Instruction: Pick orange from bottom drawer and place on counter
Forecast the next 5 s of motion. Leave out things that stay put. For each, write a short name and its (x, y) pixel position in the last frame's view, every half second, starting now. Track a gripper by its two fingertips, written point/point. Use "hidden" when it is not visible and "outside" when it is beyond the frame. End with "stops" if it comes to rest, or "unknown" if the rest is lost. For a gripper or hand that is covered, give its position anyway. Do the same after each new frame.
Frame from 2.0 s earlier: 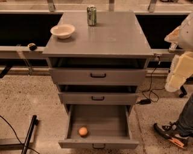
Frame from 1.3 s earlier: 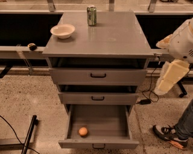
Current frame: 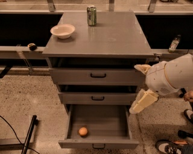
robot gripper: (135, 66)/(132, 112) (124, 80)/(118, 120) (114, 92)/(108, 127) (115, 91)/(108, 125) (117, 92)/(112, 126) (112, 99)/(109, 130) (107, 112)/(106, 139) (103, 115)/(100, 140) (99, 116)/(95, 140) (94, 117)/(91, 139) (87, 120)/(85, 136)

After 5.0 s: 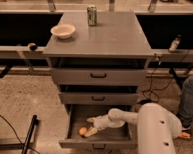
orange: (83, 131) (83, 131) (83, 131) (83, 131) (83, 131) (84, 131) (87, 130) (92, 126) (97, 122) (100, 116) (99, 106)
robot gripper: (87, 120)/(85, 136) (85, 121)/(83, 135) (83, 122)/(81, 136) (81, 124)/(80, 136) (81, 126)/(81, 137) (82, 126)/(82, 136) (85, 125)/(84, 135) (89, 120)/(89, 132) (94, 116)/(94, 128) (97, 109)/(96, 123) (95, 98)/(95, 113)

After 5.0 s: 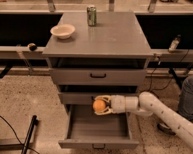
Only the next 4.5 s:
orange: (99, 106) (102, 88) (103, 73) (102, 60) (102, 47) (106, 41) (109, 35) (108, 36) (104, 39) (105, 38)
robot gripper: (95, 98)/(95, 113) (97, 80)/(97, 96) (98, 65)/(97, 81) (98, 53)/(97, 66) (99, 41)/(97, 51) (103, 35)/(100, 45) (108, 29)/(103, 39) (106, 30)/(101, 40) (103, 34)/(98, 42) (103, 33)/(99, 42)

